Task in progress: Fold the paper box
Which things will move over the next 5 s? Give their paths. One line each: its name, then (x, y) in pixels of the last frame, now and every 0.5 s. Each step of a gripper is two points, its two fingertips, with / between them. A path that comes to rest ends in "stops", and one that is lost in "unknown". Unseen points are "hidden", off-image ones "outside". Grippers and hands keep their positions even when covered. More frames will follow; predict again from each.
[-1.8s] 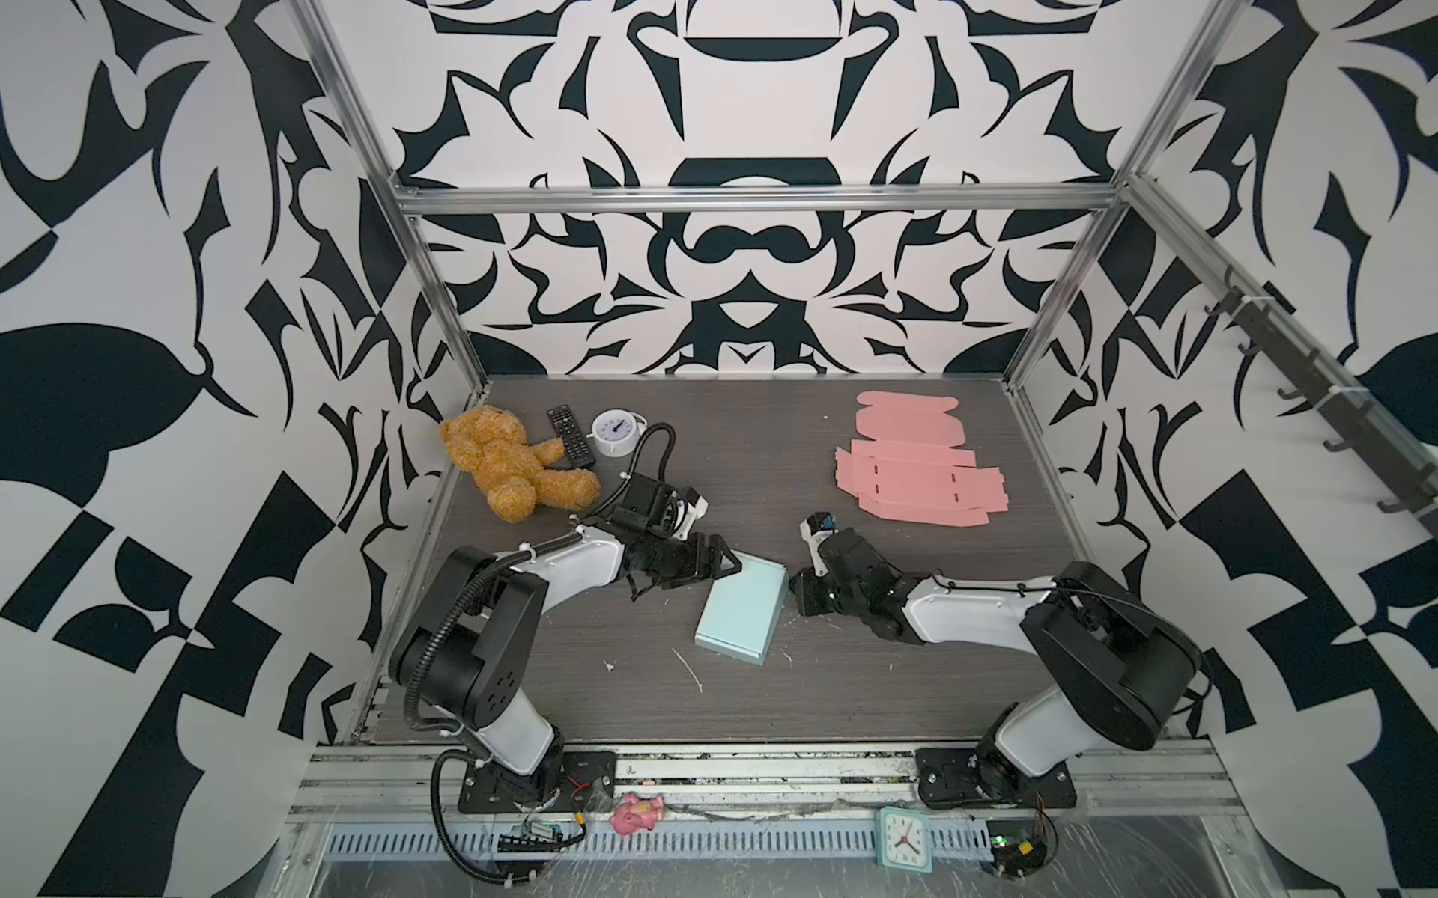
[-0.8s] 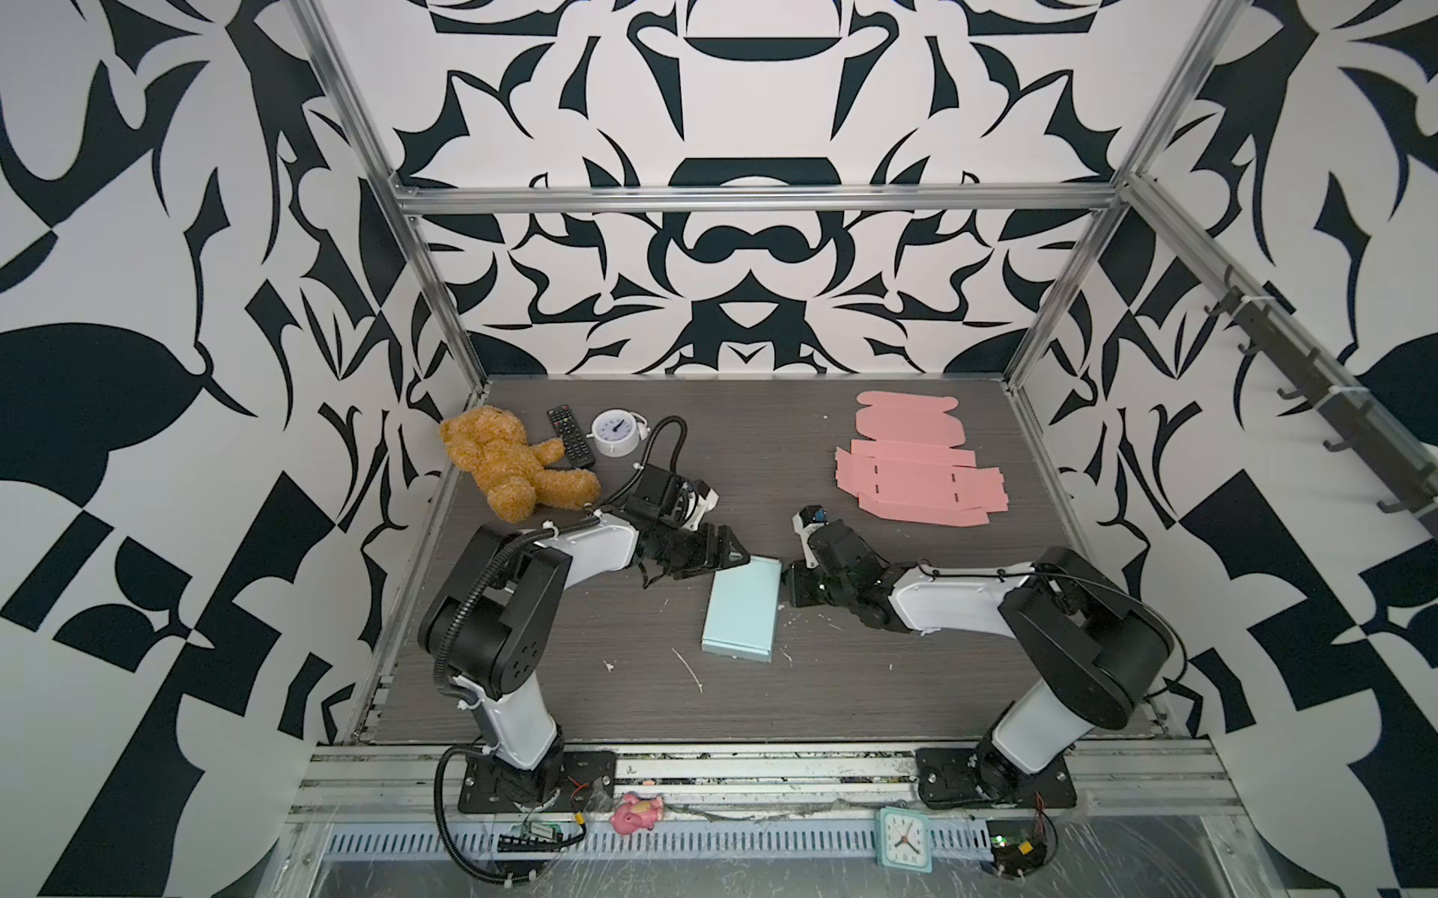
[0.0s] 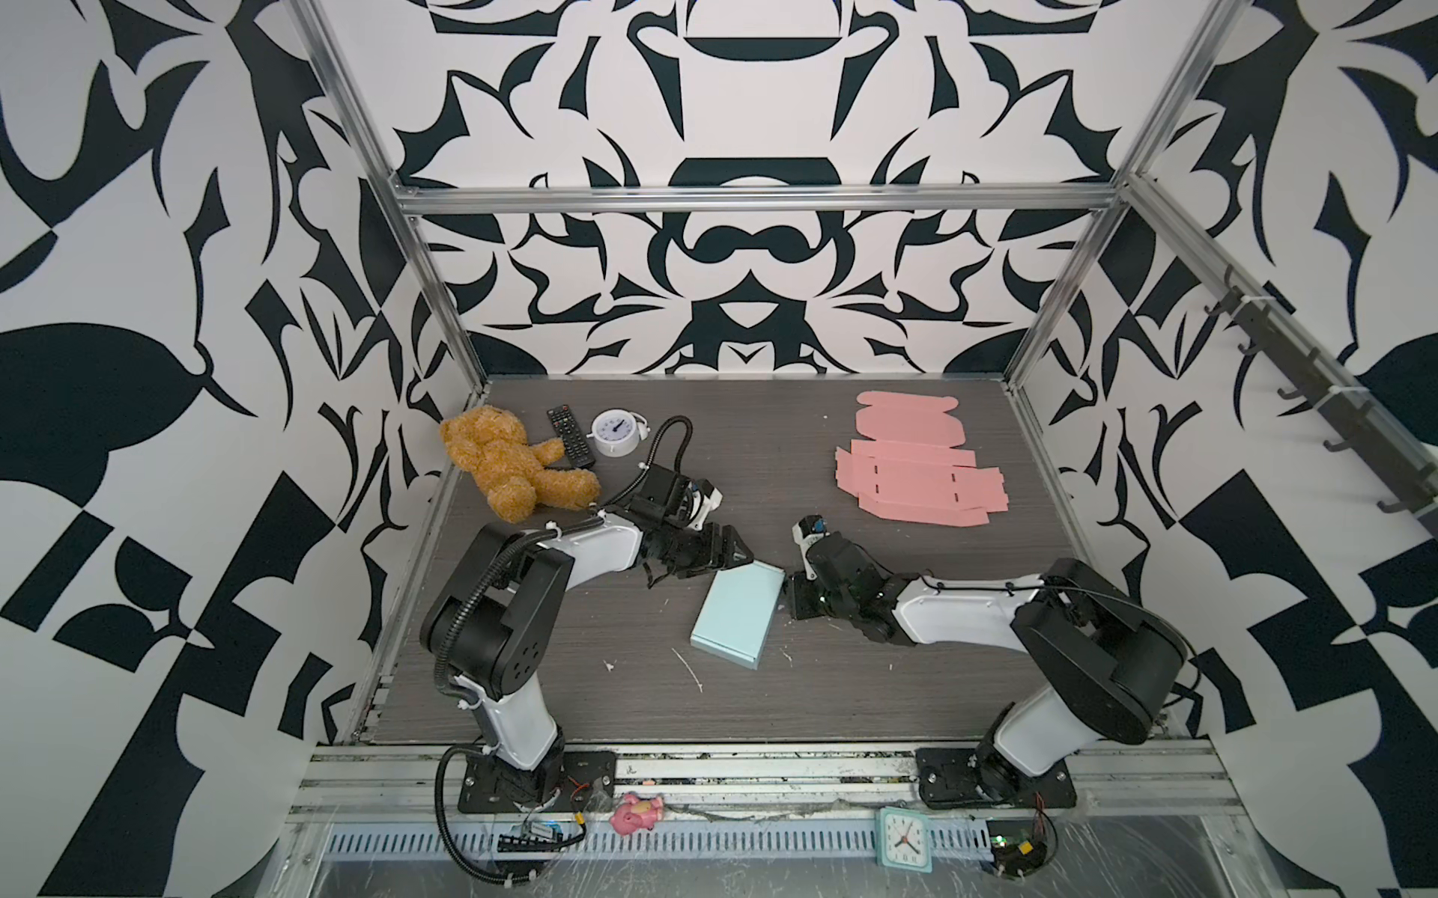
robot's left gripper: (723, 566)/(754, 559) (707, 559)/(740, 551) (690, 587)/(727, 585) (689, 636)/(729, 638) (691, 661)/(732, 662) (700, 659)/(741, 659) (707, 655)/(746, 655) (706, 654)/(743, 654) (698, 645)/(735, 643) (686, 624)/(722, 620) (680, 609)/(715, 604)
robot's right gripper: (782, 588)/(788, 587) (784, 593)/(793, 591) (772, 576)/(796, 566) (743, 577)/(773, 562) (733, 566)/(767, 550) (729, 576)/(762, 561) (727, 577)/(758, 563) (729, 578)/(758, 565) stops

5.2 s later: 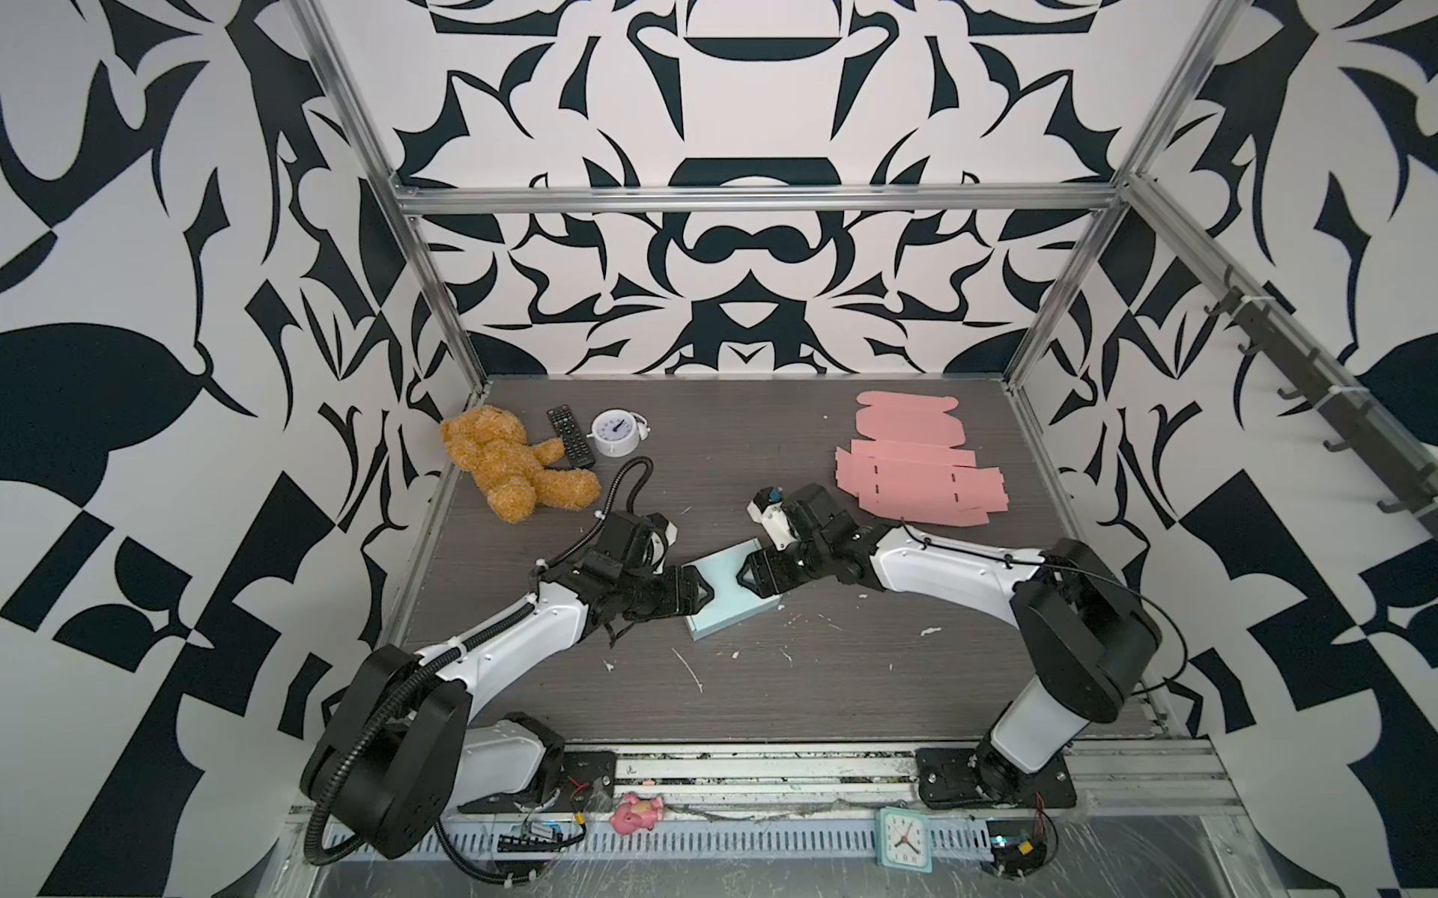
light blue paper box: (728, 590) (720, 581) (714, 572) (707, 559) (701, 546) (695, 533) (693, 518) (695, 504) stops
robot's left gripper: (677, 600)/(712, 594) (670, 585)/(704, 578) (665, 577)/(698, 569) (660, 559)/(692, 550) (655, 542)/(686, 533) (653, 527)/(684, 518) (651, 515)/(681, 506) (656, 497)/(684, 488) (655, 494)/(690, 483) (649, 488)/(692, 475) (639, 486)/(684, 474)
robot's right gripper: (738, 580)/(768, 568) (733, 577)/(763, 566) (725, 571)/(755, 559) (718, 557)/(748, 546) (711, 545)/(741, 536) (707, 531)/(737, 523) (704, 519)/(733, 513) (706, 504)/(735, 501) (705, 499)/(736, 496) (705, 494)/(746, 490) (729, 480)/(774, 472)

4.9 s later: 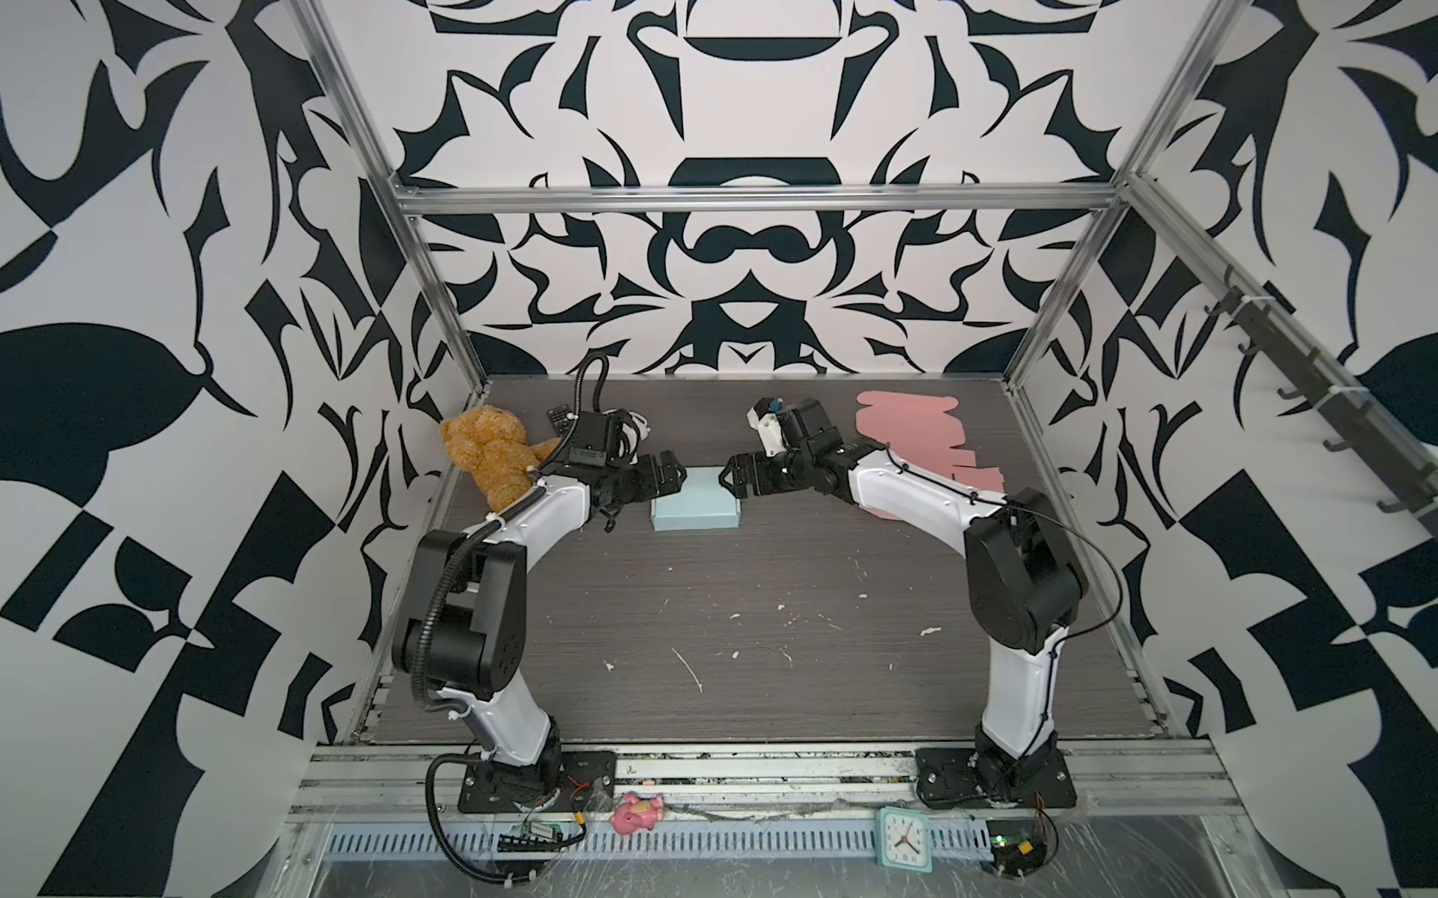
pink flat cardboard box blank: (914, 465) (914, 465) (914, 465) (914, 463) (914, 462) (914, 462) (906, 447) (876, 456) (836, 477) (804, 501) (779, 544)
robot's left gripper: (638, 486)/(684, 473) (663, 500)/(709, 493) (705, 520)/(746, 522) (700, 529)/(743, 531) (694, 536)/(738, 538) (693, 538)/(737, 540) (688, 546)/(732, 547) (686, 565)/(722, 562) (673, 555)/(707, 549) (650, 543)/(680, 532) (625, 537)/(655, 523)
robot's right gripper: (721, 479)/(765, 473) (778, 491)/(827, 477) (811, 481)/(859, 460) (824, 483)/(861, 463) (830, 481)/(856, 466) (844, 478)/(855, 471) (857, 475)/(858, 474) (861, 475)/(862, 474) (851, 508)/(853, 507) (841, 548)/(843, 547) (819, 583)/(821, 582)

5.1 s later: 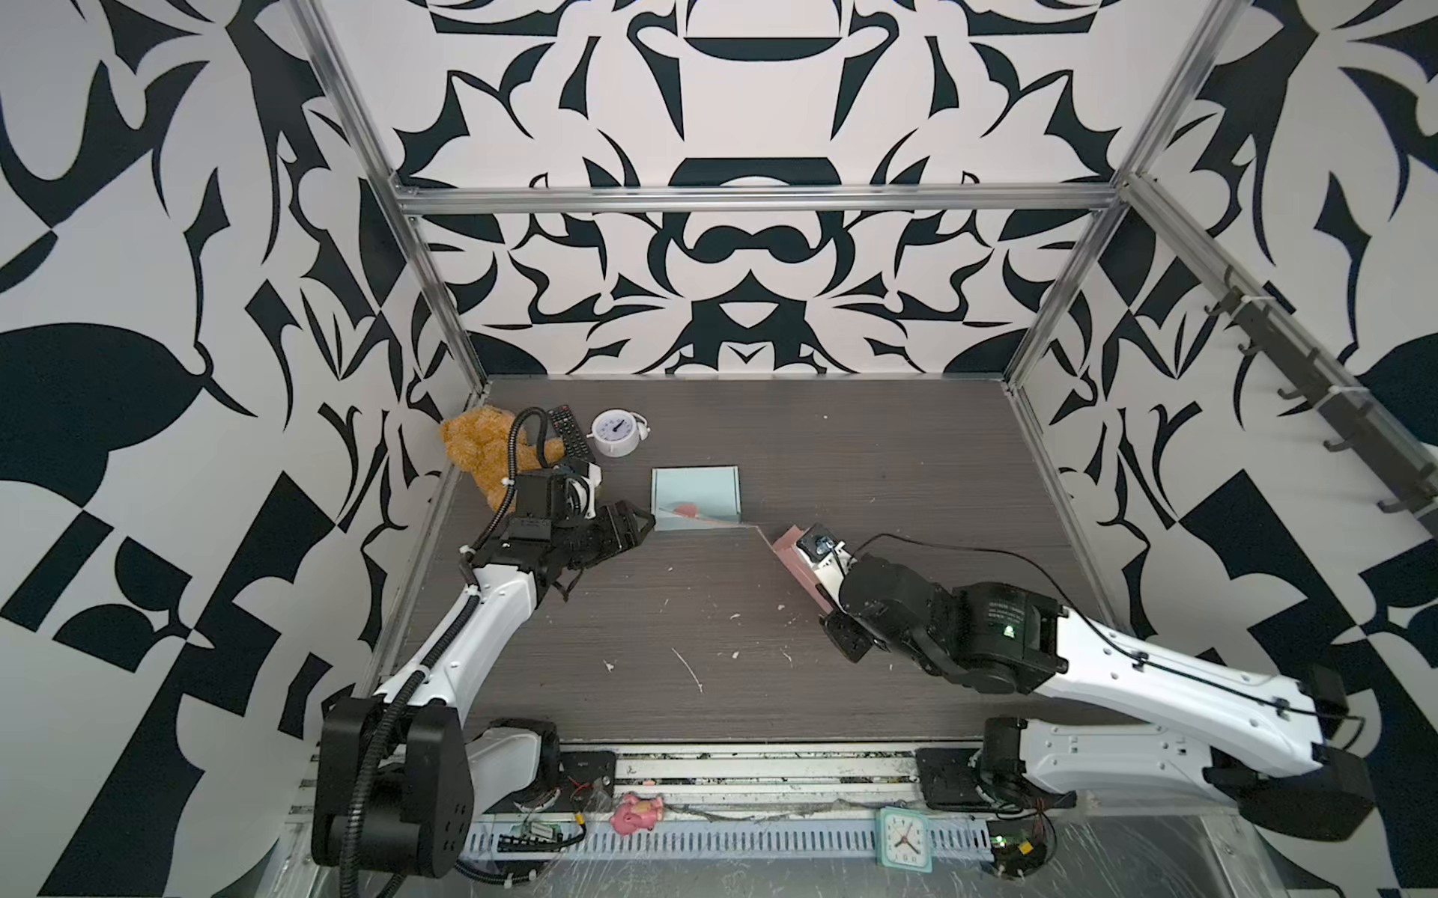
pink flat cardboard box blank: (775, 550) (748, 584) (739, 615) (738, 626) stops
robot's left gripper: (623, 534)/(653, 520) (608, 523)/(641, 510) (620, 544)/(651, 532) (624, 549)/(654, 538) (659, 566)/(688, 560) (695, 592)/(723, 594) (709, 595)/(735, 599) (713, 590)/(738, 591) (718, 558)/(746, 558) (711, 579)/(738, 577) (713, 620)/(728, 617)
robot's right gripper: (818, 588)/(820, 586) (788, 640)/(789, 638) (768, 692)/(769, 686) (756, 710)/(768, 670) (781, 641)/(815, 624) (812, 627)/(850, 629) (822, 631)/(853, 642) (813, 625)/(837, 637) stops

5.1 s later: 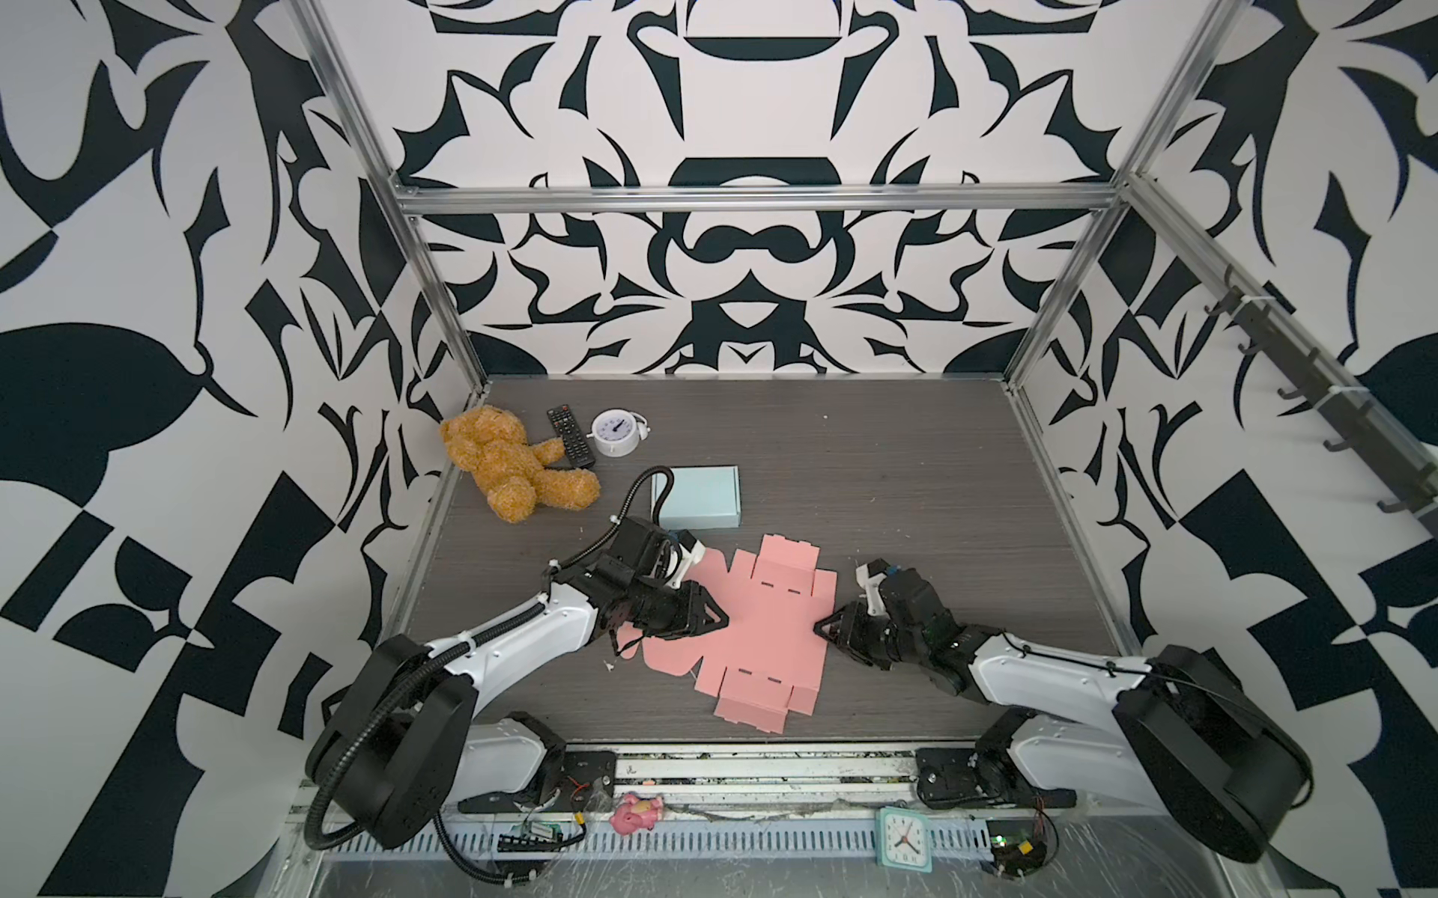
pink flat cardboard box blank: (735, 629) (737, 624) (742, 625) (751, 626) (764, 624) (764, 624) (764, 626) (786, 615) (807, 604) stops
robot's left gripper: (714, 625)/(727, 623) (718, 638)/(728, 635) (724, 637)/(733, 635) (713, 635)/(726, 632) (713, 624)/(727, 622) (709, 633)/(724, 631) (711, 632)/(726, 629) (716, 620)/(730, 618) (745, 562)/(754, 560) (760, 522)/(761, 521) (770, 519)/(770, 519)
robot's right gripper: (815, 629)/(826, 635) (812, 627)/(821, 632) (817, 630)/(820, 632) (830, 629)/(831, 630) (832, 608)/(834, 608) (830, 612)/(841, 612) (834, 616)/(838, 617) (854, 597)/(856, 596) (875, 581)/(877, 580) stops

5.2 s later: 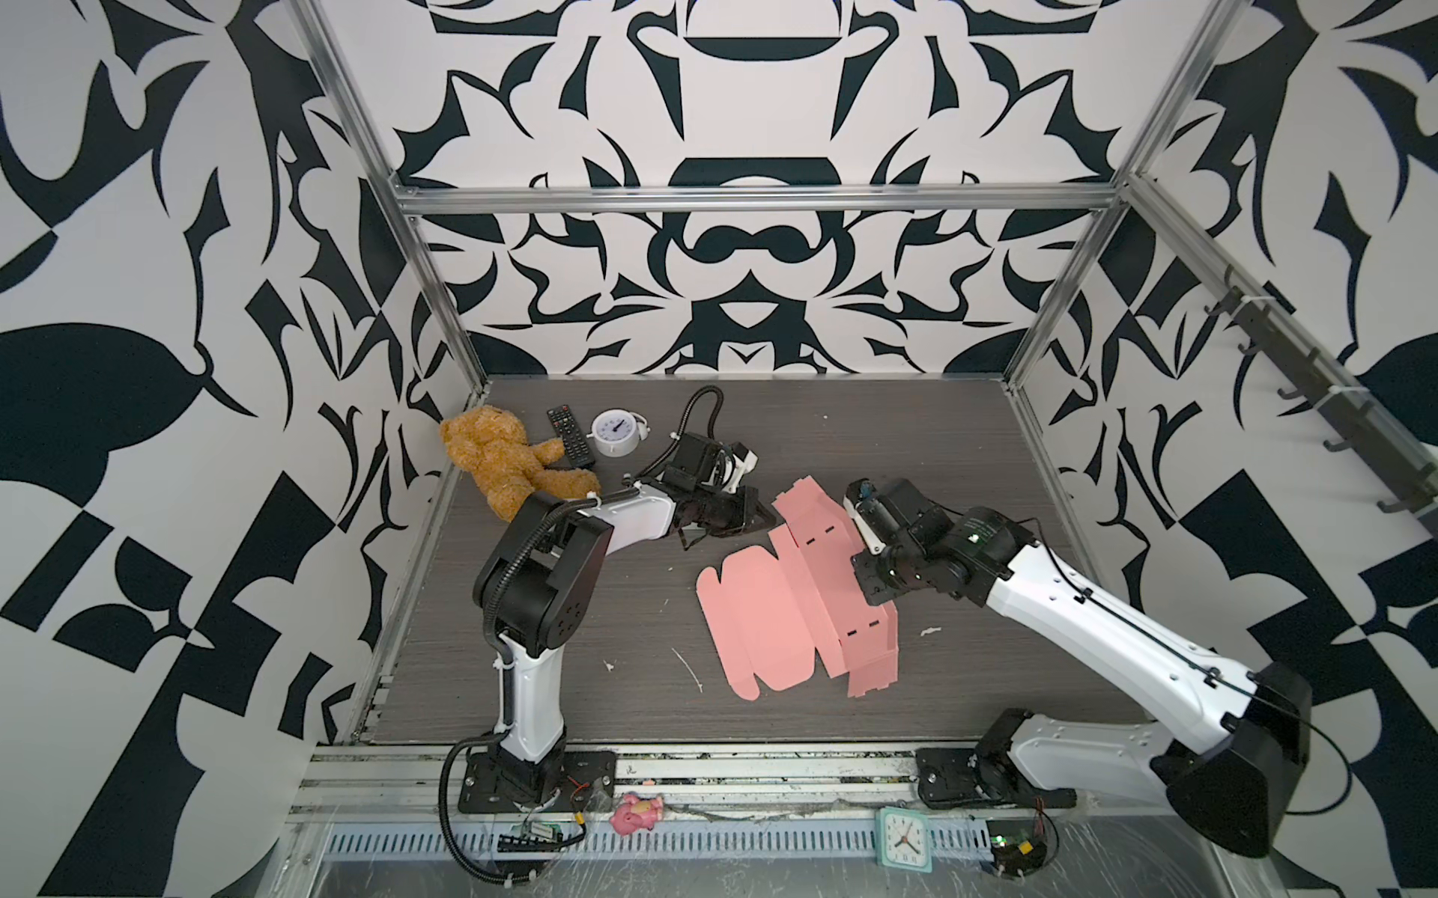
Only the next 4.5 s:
robot's left gripper: (775, 522)/(775, 522) (774, 534)/(774, 534) (776, 548)/(777, 548) (749, 529)/(750, 529) (740, 521)/(741, 521) (738, 544)/(738, 544) (756, 565)/(757, 565) (747, 571)/(748, 571) (741, 545)/(743, 545) (745, 522)/(747, 522)
robot's right gripper: (868, 571)/(869, 570) (869, 573)/(870, 572) (864, 566)/(866, 565) (855, 556)/(857, 555) (838, 554)/(839, 553) (832, 550)/(833, 549) (825, 551)/(825, 550) (827, 548)/(827, 547) (825, 561)/(825, 560) (823, 563)/(824, 562)

